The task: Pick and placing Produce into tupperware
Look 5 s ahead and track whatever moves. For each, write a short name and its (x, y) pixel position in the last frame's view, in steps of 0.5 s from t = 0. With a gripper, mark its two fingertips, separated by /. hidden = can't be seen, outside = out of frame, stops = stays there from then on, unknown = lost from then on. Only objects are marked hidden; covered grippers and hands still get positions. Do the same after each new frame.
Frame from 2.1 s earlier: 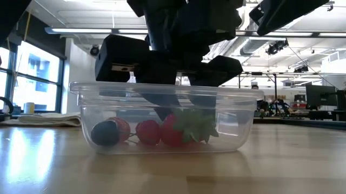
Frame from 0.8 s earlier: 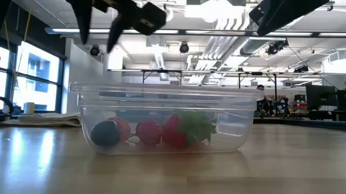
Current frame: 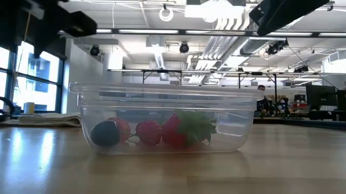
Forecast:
robot's left gripper: (34, 57)/(10, 48) outside outside outside outside outside outside outside outside outside outside

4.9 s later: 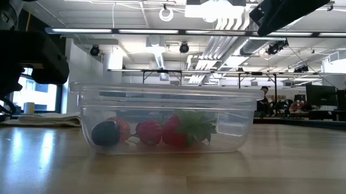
strawberry with large leaves: (189, 130) (189, 130) (189, 130) (189, 130) (189, 130) (189, 130) (189, 130) (191, 129) (197, 129) stops
red strawberry: hidden hidden (6, 30) hidden (155, 48) (154, 120) (155, 122) (157, 123) (159, 127) (157, 129) (156, 131)
robot's left gripper: outside outside outside outside (171, 55)/(145, 59) (170, 124)/(144, 128) (175, 122)/(149, 127) (180, 121)/(154, 126) (179, 131)/(154, 136) (173, 128)/(136, 133) (178, 74)/(140, 73)

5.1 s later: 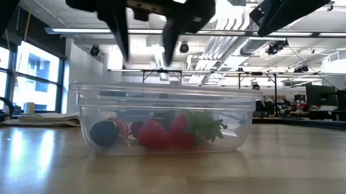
robot's left gripper: (167, 65)/(129, 61) (122, 64)/(86, 51) (130, 10)/(110, 4) (149, 8)/(134, 4) (138, 24)/(129, 17) outside outside outside outside outside outside
robot's right gripper: (269, 30)/(261, 35) (269, 30)/(261, 35) (269, 30)/(260, 35) (269, 30)/(261, 35) (269, 30)/(261, 35) (268, 31)/(258, 33) outside outside outside outside outside

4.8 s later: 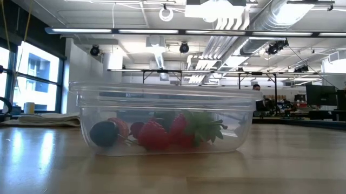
robot's left gripper: outside outside outside outside outside outside (76, 35)/(76, 35) stops
robot's right gripper: outside outside outside outside outside outside (300, 17)/(300, 17) (301, 30)/(301, 30) stops

